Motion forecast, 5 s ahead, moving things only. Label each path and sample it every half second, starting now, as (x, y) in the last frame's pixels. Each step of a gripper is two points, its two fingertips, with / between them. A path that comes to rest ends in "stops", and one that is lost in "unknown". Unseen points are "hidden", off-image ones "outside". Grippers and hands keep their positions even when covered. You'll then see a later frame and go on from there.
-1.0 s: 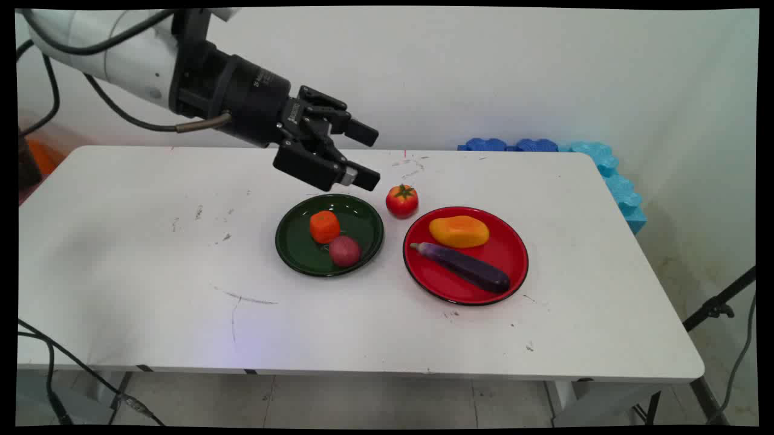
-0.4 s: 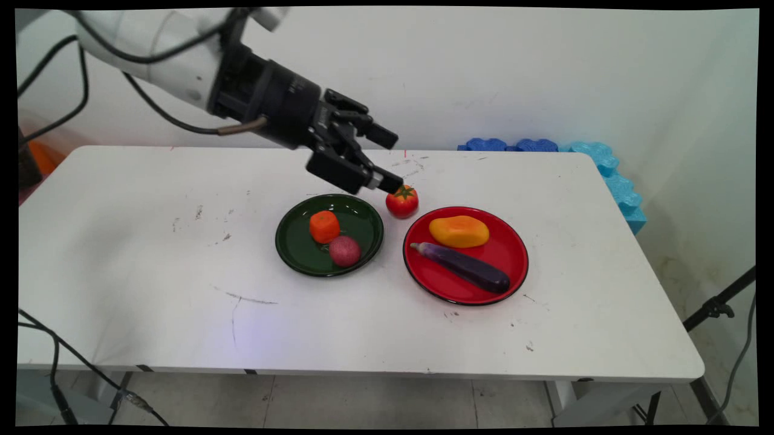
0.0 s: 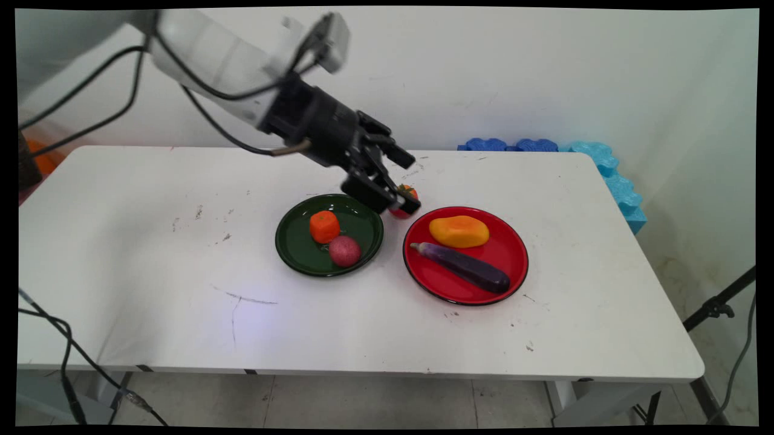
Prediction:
purple eggplant: (464, 266) (464, 266) (464, 266) (464, 266) (464, 266) (464, 266) (464, 266) (463, 271) (470, 263) (478, 238) (458, 231)
black robot gripper: (416, 208)/(411, 162) (439, 228)/(439, 184) (449, 245)/(459, 203) (444, 251)/(467, 214) (444, 258)/(471, 224) (447, 263)/(471, 235) (449, 268)/(472, 247) (455, 272)/(467, 262) (462, 265)/(473, 253) (470, 240)/(480, 226) (450, 233)/(460, 218)

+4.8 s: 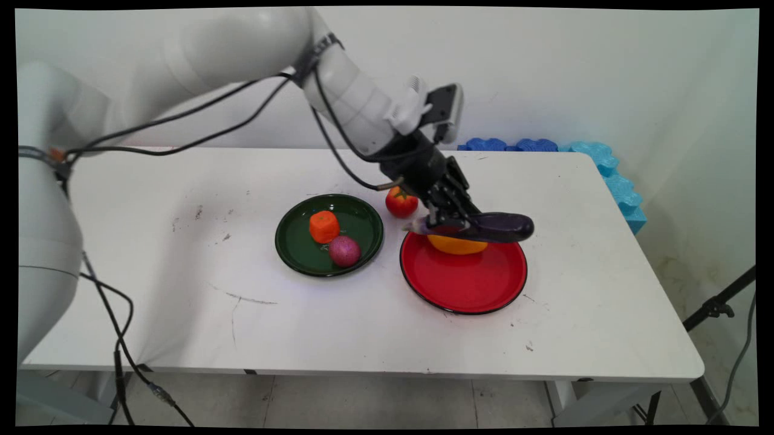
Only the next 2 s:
purple eggplant: (474, 226) (432, 239) (387, 279) (370, 310) (379, 324)
black robot gripper: (466, 228)/(476, 214) (425, 241)/(435, 226) (378, 281)/(392, 267) (361, 313)/(376, 298) (371, 328)/(385, 313)

